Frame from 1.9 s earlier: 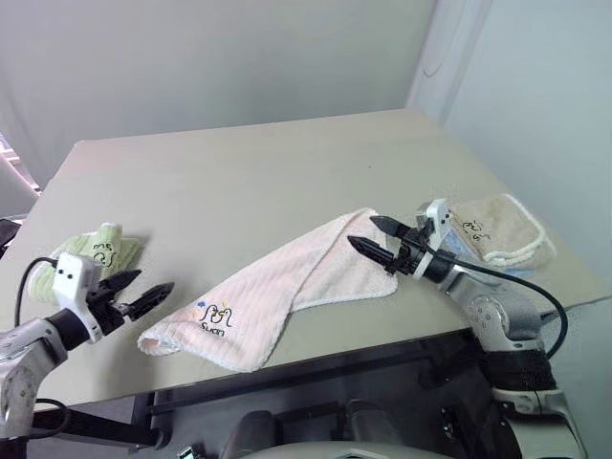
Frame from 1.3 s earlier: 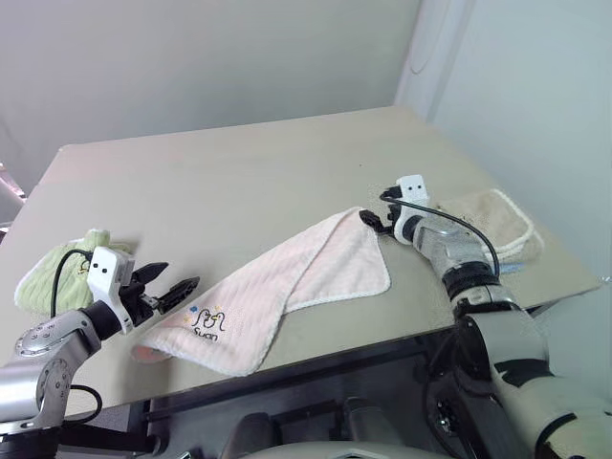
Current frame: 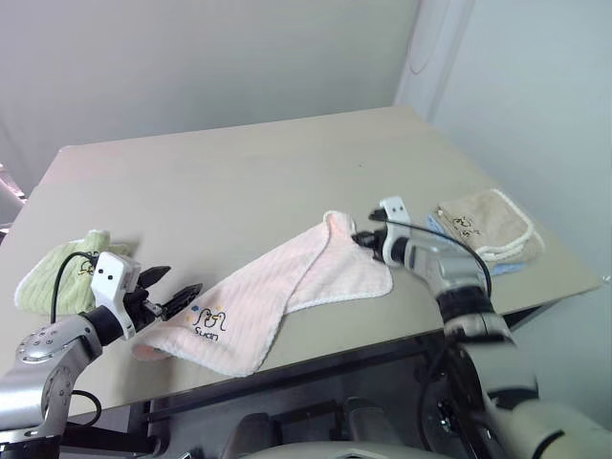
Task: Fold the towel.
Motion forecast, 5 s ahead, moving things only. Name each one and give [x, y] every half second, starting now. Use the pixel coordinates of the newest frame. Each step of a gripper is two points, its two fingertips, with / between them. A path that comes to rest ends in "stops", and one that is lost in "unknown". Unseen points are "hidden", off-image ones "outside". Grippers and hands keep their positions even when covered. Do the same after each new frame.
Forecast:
pink towel: [268, 293] [269, 298] [269, 298] [269, 298] [269, 298] [268, 296] [262, 297] [257, 297] [268, 278] [274, 273] [282, 271]
left gripper: [171, 267]/[202, 284] [184, 266]/[212, 283] [184, 271]/[211, 296] [216, 303]/[239, 338] [224, 296]/[247, 329] [224, 291]/[249, 323] [229, 278]/[254, 312] [222, 280]/[250, 313] [207, 293]/[232, 325] [228, 304]/[247, 341] [253, 318]/[264, 362]
right gripper: [358, 233]/[351, 236] [377, 262]/[371, 266] [378, 260]/[372, 263] [372, 255]/[367, 259] [378, 246]/[361, 253] [366, 234]/[352, 242] [360, 229]/[345, 237] [346, 232]/[340, 236] [348, 193]/[344, 196] [357, 187]/[353, 190] [366, 193]/[362, 196]

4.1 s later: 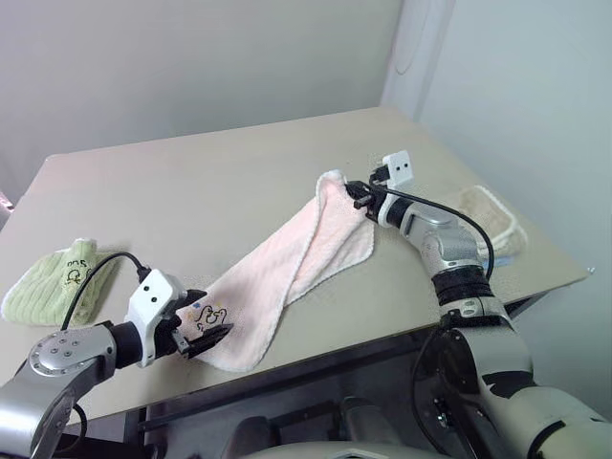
pink towel: [269, 273] [276, 272] [283, 271] [286, 271] [285, 273] [293, 247] [283, 197] [276, 158] [268, 238] [264, 250] [265, 250]
left gripper: [208, 293]/[233, 325] [233, 307]/[250, 345] [258, 321]/[268, 366] [267, 329]/[274, 363] [263, 338]/[266, 343] [200, 250]/[202, 253] [171, 176]/[173, 180] [155, 146]/[158, 150] [147, 234]/[151, 237] [156, 243]/[160, 246] [159, 246]/[163, 249]
right gripper: [349, 183]/[345, 186] [359, 189]/[355, 191] [368, 195]/[364, 197] [374, 199]/[370, 201] [378, 200]/[374, 203] [389, 181]/[385, 184] [390, 138]/[386, 140] [380, 112]/[376, 115] [355, 214]/[351, 219] [351, 247]/[345, 255] [352, 241]/[345, 251]

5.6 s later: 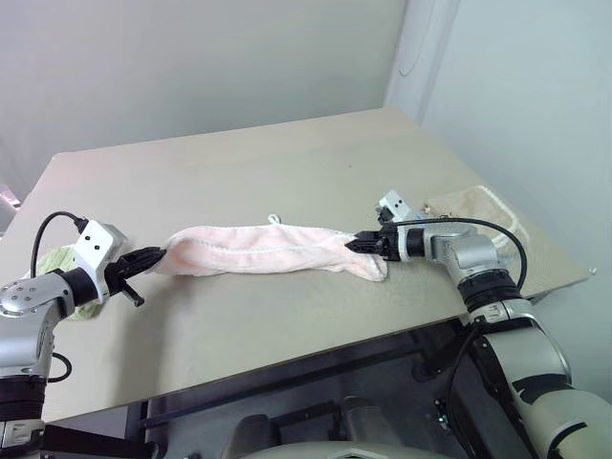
pink towel: [266, 251] [264, 214] [273, 193] [272, 192] [255, 170] [261, 200] [263, 270] [264, 291] [262, 281] [258, 278] [254, 277]
left gripper: [163, 249]/[166, 251] [148, 192]/[152, 195] [143, 175]/[146, 178] [139, 190]/[142, 193] [125, 151]/[128, 155] [127, 201]/[129, 203] [128, 304]/[132, 307] [138, 321]/[142, 324] [144, 284]/[148, 287] [143, 271]/[152, 276] [126, 254]/[148, 260]
right gripper: [354, 235]/[344, 245] [363, 185]/[358, 189] [375, 145]/[371, 148] [381, 133]/[376, 137] [383, 105]/[378, 109] [383, 148]/[378, 152] [399, 242]/[394, 248] [398, 259]/[393, 265] [382, 237]/[377, 242] [369, 229]/[361, 237] [368, 220]/[359, 227]

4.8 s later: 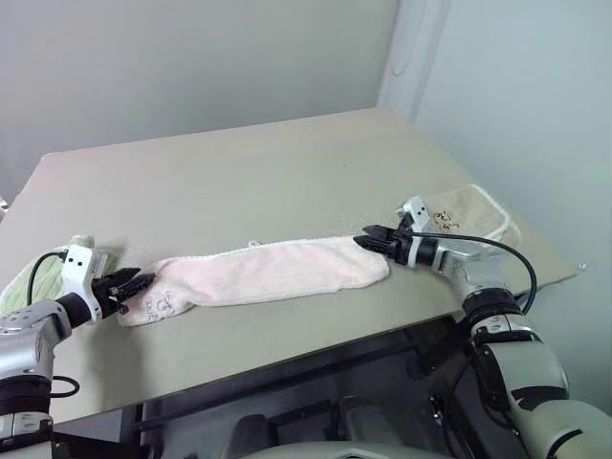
pink towel: [254, 277] [254, 277] [251, 277] [251, 277] [252, 277] [256, 277] [262, 276] [273, 274] [278, 275] [267, 278] [264, 279]
left gripper: [141, 269]/[155, 274] [103, 231]/[138, 239] [186, 267]/[212, 289] [197, 268]/[222, 291] [190, 264]/[216, 285] [154, 247]/[185, 258] [133, 238]/[168, 246] [130, 234]/[167, 242] [135, 231]/[171, 238] [140, 232]/[176, 239] [146, 240]/[181, 249]
right gripper: [362, 228]/[353, 238] [377, 208]/[368, 209] [382, 279]/[375, 260] [373, 286]/[365, 265] [373, 276]/[360, 252] [373, 268]/[367, 260] [380, 262]/[375, 258] [383, 253]/[378, 250] [371, 244]/[367, 241] [325, 263]/[321, 261] [297, 281]/[292, 279]

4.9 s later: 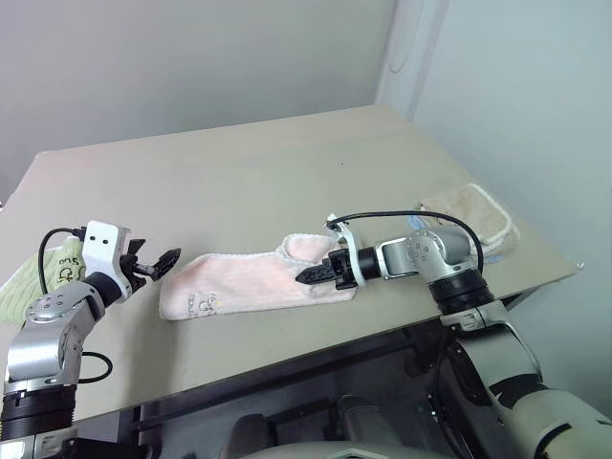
pink towel: [264, 279] [263, 279] [263, 279] [263, 279] [261, 281] [258, 282] [257, 282] [255, 284] [253, 285] [251, 286] [249, 286]
left gripper: [145, 240]/[181, 249] [146, 241]/[182, 251] [145, 243]/[180, 254] [273, 239]/[276, 247] [295, 281]/[298, 284] [287, 266]/[295, 277] [197, 295]/[217, 299] [169, 312]/[185, 309] [171, 313]/[186, 303] [167, 318]/[180, 301] [167, 316]/[174, 306]
right gripper: [299, 280]/[295, 278] [290, 285]/[284, 282] [303, 215]/[290, 236] [317, 236]/[312, 246] [306, 265]/[302, 268] [307, 261]/[300, 270] [299, 232]/[288, 247] [295, 237]/[281, 250] [298, 241]/[282, 252] [302, 242]/[285, 252] [306, 241]/[288, 251]

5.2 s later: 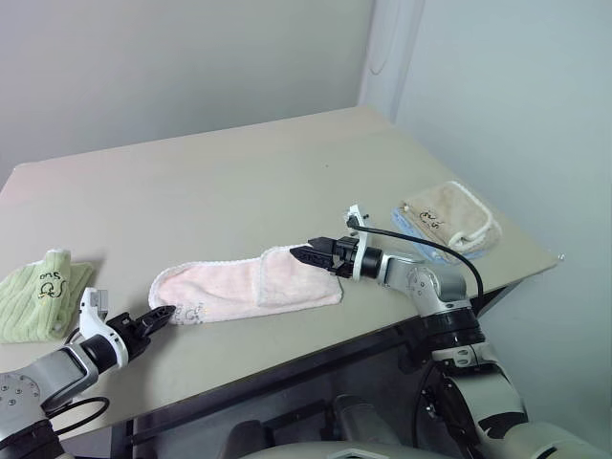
pink towel: [249, 286] [247, 277] [281, 275] [296, 278] stops
left gripper: [171, 312]/[176, 307] [174, 279]/[178, 278] [256, 254]/[260, 257] [306, 277]/[311, 282] [314, 266]/[324, 280] [300, 233]/[310, 249] [279, 242]/[282, 245] [290, 282]/[293, 285] [296, 279]/[299, 283] [290, 255]/[293, 261] [246, 228]/[260, 247]
right gripper: [308, 241]/[290, 251] [319, 249]/[303, 261] [345, 255]/[328, 266] [366, 256]/[347, 265] [371, 255]/[352, 263] [365, 239]/[352, 243] [317, 232]/[313, 235] [317, 275]/[314, 278] [322, 271]/[318, 274] [323, 251]/[318, 255] [345, 217]/[336, 227]

